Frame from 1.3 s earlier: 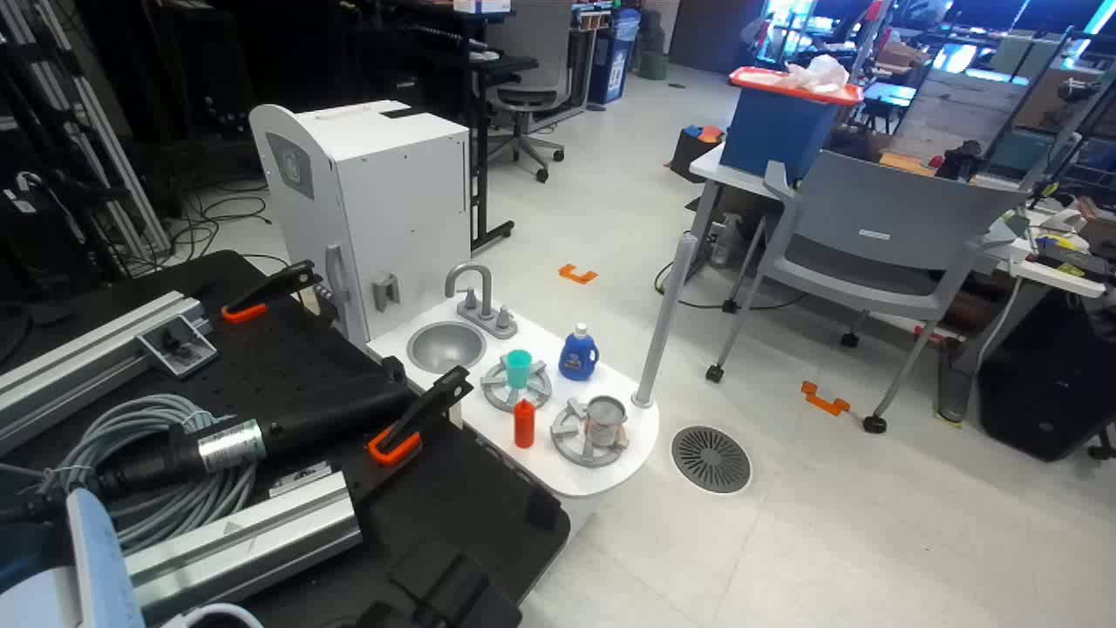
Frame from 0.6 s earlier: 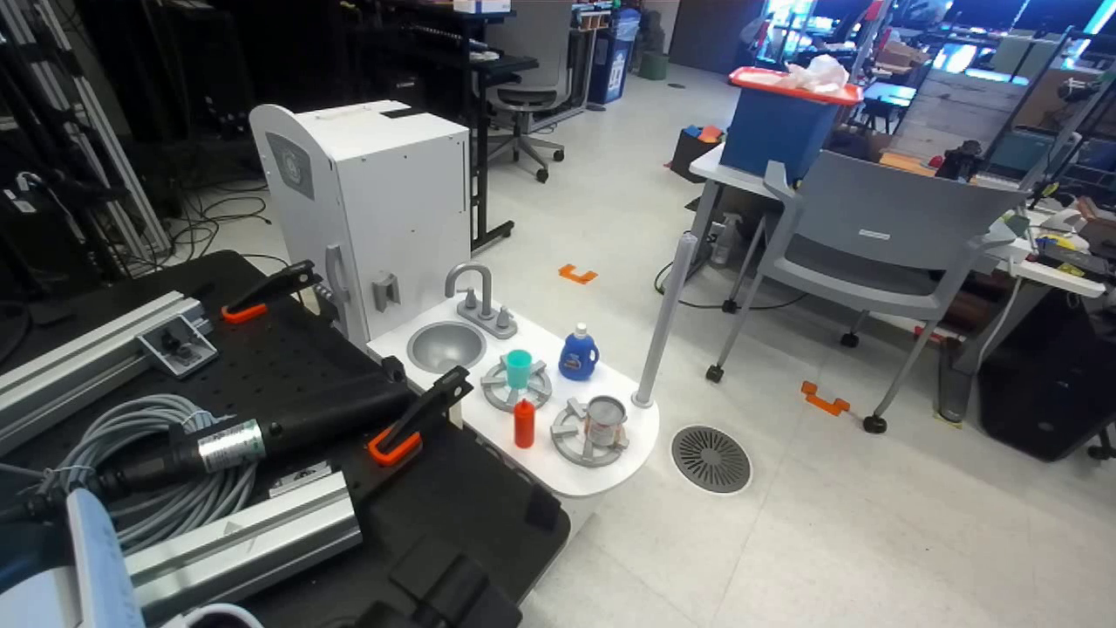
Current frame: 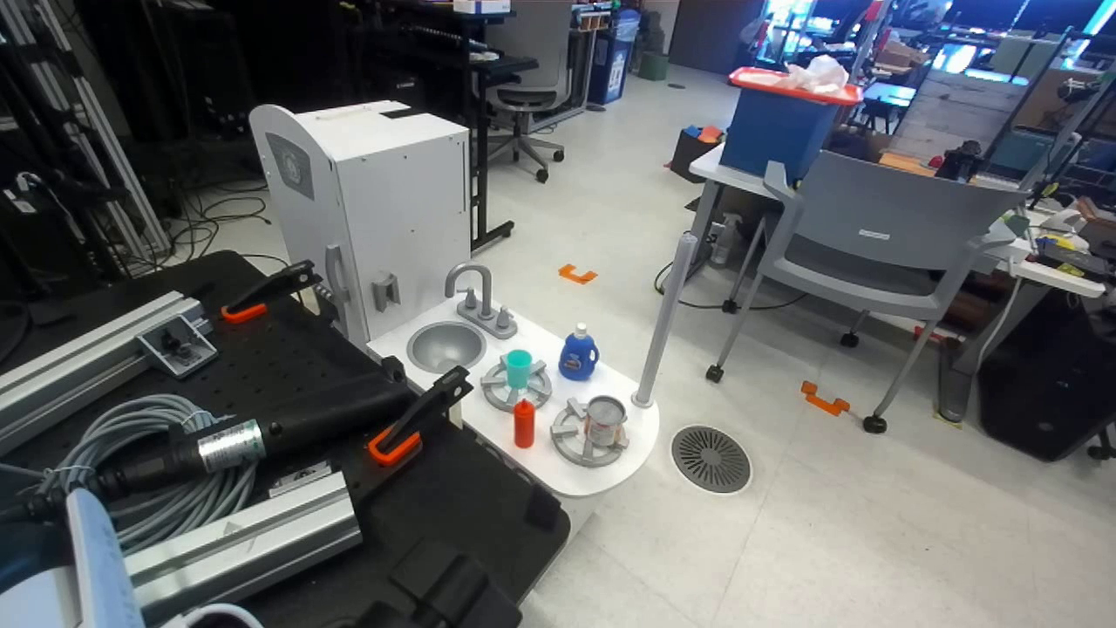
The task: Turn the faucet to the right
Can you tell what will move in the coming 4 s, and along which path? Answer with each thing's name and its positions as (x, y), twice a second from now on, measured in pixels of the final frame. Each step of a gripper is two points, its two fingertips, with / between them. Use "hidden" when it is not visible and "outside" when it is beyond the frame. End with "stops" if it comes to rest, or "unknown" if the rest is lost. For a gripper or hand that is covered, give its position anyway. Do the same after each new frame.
gray toy faucet: (471, 288) (471, 288) (471, 288) (471, 288) (471, 288) (471, 288) (472, 289) (481, 293) (492, 297)
black robot gripper: outside (361, 138)/(352, 115) (396, 208)/(383, 181) (425, 246)/(412, 219) (450, 277)/(438, 252) (466, 299)/(454, 276) (469, 313)/(457, 291) (485, 335)/(476, 313) (523, 359)/(514, 337)

